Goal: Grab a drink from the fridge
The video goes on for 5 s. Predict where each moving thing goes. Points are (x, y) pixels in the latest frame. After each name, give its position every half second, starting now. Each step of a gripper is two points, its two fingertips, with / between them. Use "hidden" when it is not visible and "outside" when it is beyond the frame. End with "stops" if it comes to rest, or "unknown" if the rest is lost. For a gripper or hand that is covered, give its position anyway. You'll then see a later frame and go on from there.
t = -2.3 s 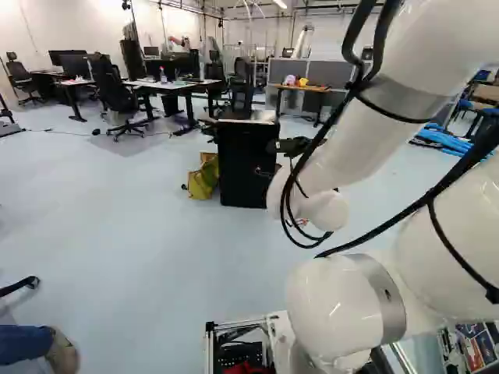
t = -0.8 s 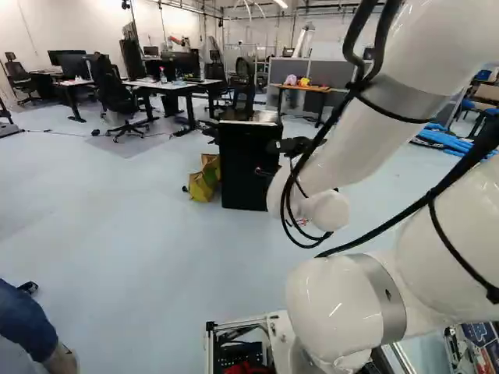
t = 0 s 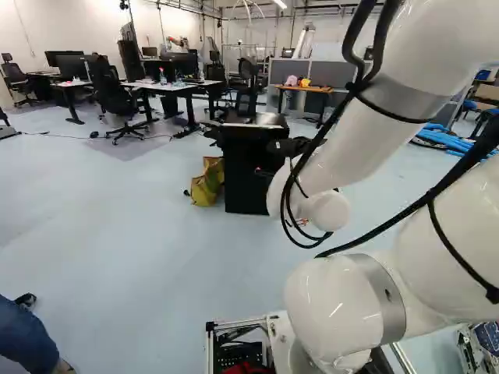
black mini fridge door: (253, 171) (258, 175) (264, 178) (271, 182) (275, 186) (272, 190) (271, 195) (272, 202) (277, 207) (279, 210) (286, 210)

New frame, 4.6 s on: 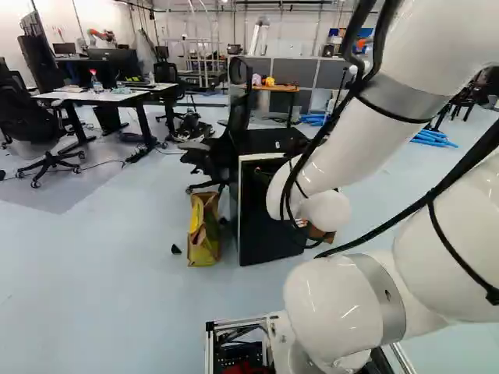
black mini fridge door: (279, 210) (286, 210) (291, 210) stops
robot's right gripper: (258, 170)/(292, 169) (258, 170)/(292, 169) (258, 170)/(292, 169) (255, 171)/(289, 169) (251, 169)/(285, 170) (248, 167)/(283, 170) (245, 173)/(278, 178) (240, 177)/(273, 182) (236, 177)/(268, 182) (235, 176)/(267, 181) (241, 175)/(271, 181)

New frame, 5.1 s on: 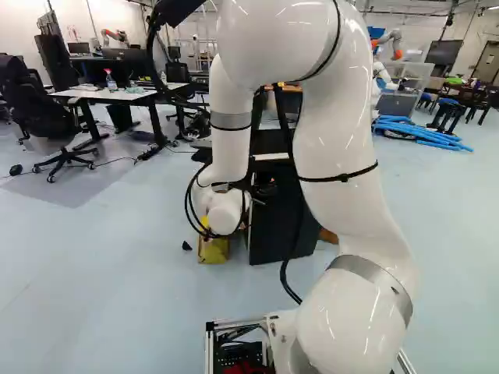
robot's right gripper: (242, 175)/(272, 181) (245, 171)/(274, 179) (243, 169)/(272, 178) (245, 169)/(273, 178) (246, 169)/(275, 178) (249, 166)/(278, 176) (249, 165)/(277, 175) (250, 164)/(278, 174) (252, 162)/(279, 174) stops

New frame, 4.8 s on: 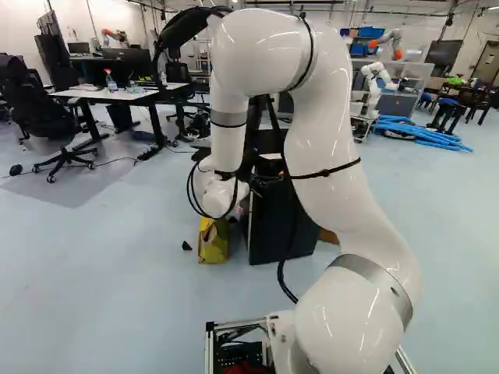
black mini fridge door: (291, 210) (291, 210) (291, 210) (291, 213) (292, 216) (293, 219) (295, 222) (299, 226) (303, 231) (309, 235) (316, 239)
robot's right gripper: (255, 162)/(281, 173) (256, 162)/(283, 173) (258, 162)/(284, 174) (260, 165)/(287, 178) (264, 168)/(291, 181) (268, 172)/(296, 186) (273, 177)/(302, 191) (279, 182)/(310, 197) (288, 189)/(321, 204) (299, 196)/(335, 211) (312, 198)/(348, 218)

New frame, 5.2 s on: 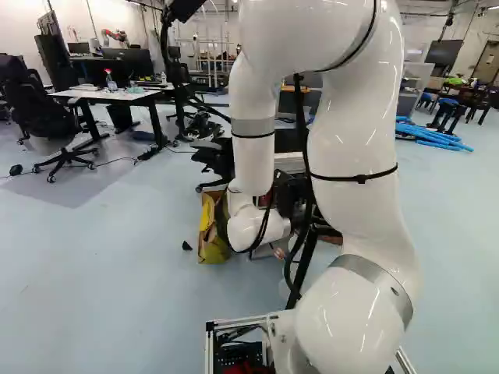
black mini fridge door: (318, 240) (325, 242) (332, 244) (340, 244) (347, 245) (355, 244) (360, 242) (366, 240) (371, 238) stops
robot's right gripper: (317, 199)/(352, 220) (330, 200)/(362, 227) (343, 203)/(370, 234) (356, 207)/(377, 242) (368, 211)/(380, 247) (375, 211)/(380, 246) (380, 207)/(380, 240) (382, 203)/(379, 234) (386, 198)/(381, 228) (389, 196)/(383, 225) (386, 194)/(389, 225)

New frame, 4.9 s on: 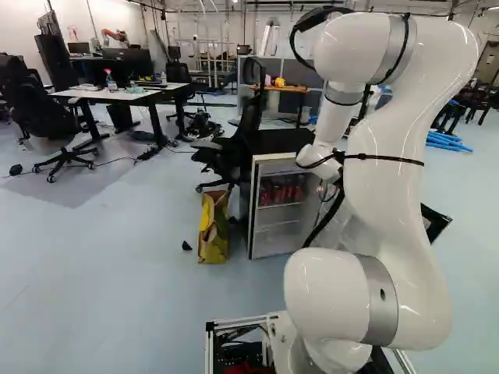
robot's right gripper: (387, 195)/(387, 226) (376, 188)/(390, 218) (359, 181)/(384, 209) (342, 177)/(373, 200) (326, 173)/(359, 190) (306, 171)/(339, 182) (287, 176)/(318, 182) (271, 183)/(300, 184) (264, 190)/(292, 189) (268, 194)/(296, 195) (272, 197)/(299, 198)

